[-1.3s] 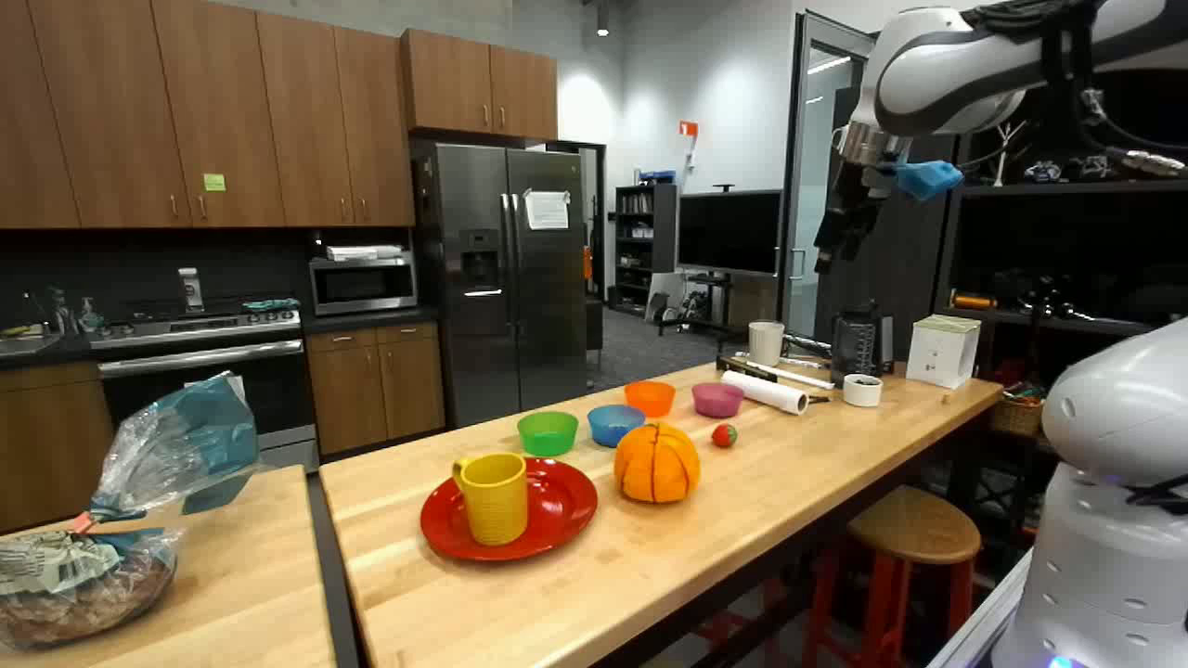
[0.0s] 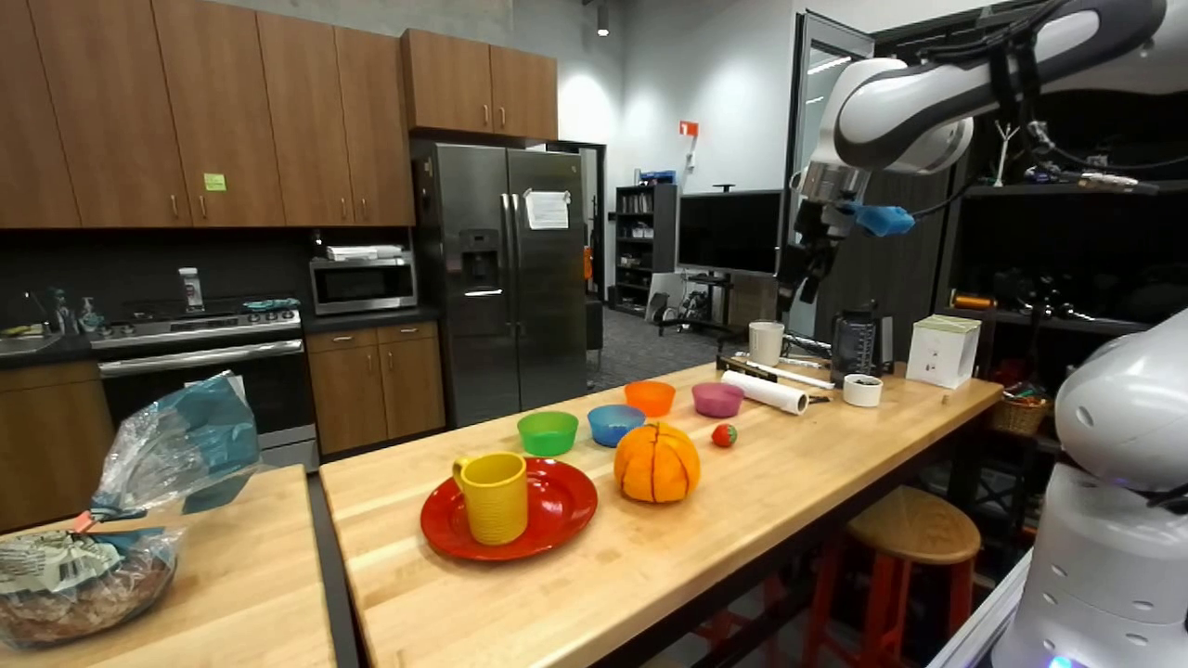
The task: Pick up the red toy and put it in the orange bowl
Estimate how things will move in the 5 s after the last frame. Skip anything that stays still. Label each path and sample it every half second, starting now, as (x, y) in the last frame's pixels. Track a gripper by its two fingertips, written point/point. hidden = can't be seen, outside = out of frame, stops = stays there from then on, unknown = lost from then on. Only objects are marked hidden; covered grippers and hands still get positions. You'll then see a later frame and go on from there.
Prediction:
red toy strawberry: (724, 436) (724, 436) (724, 436) (724, 436) (724, 436) (724, 436) (724, 436) (717, 429) (698, 406) (678, 384) (667, 379)
robot gripper: (781, 310)/(807, 302) (764, 343)/(789, 335) (748, 377)/(772, 367) (739, 409)/(761, 394) (731, 428)/(752, 410) (724, 438)/(743, 418) (719, 442)/(735, 425) (712, 436)/(723, 424) (692, 413)/(704, 403) (673, 390)/(684, 382) (662, 384)/(673, 377)

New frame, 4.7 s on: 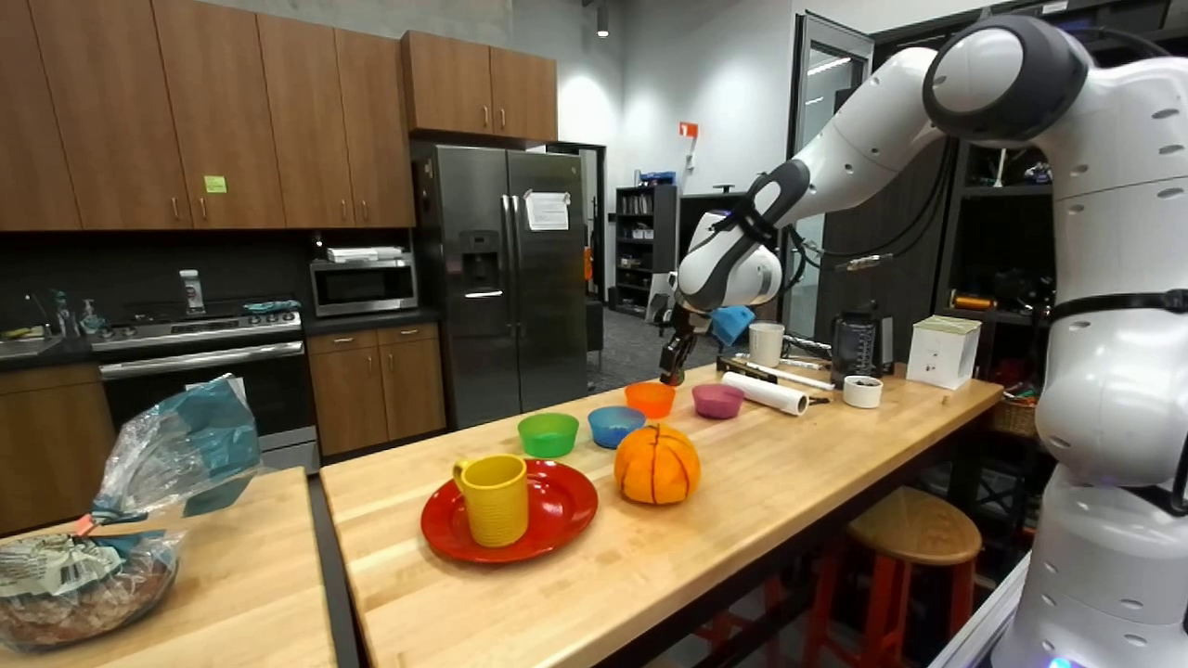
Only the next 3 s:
red toy strawberry: (672, 377) (665, 380) (658, 384) (655, 388) (654, 394) stops

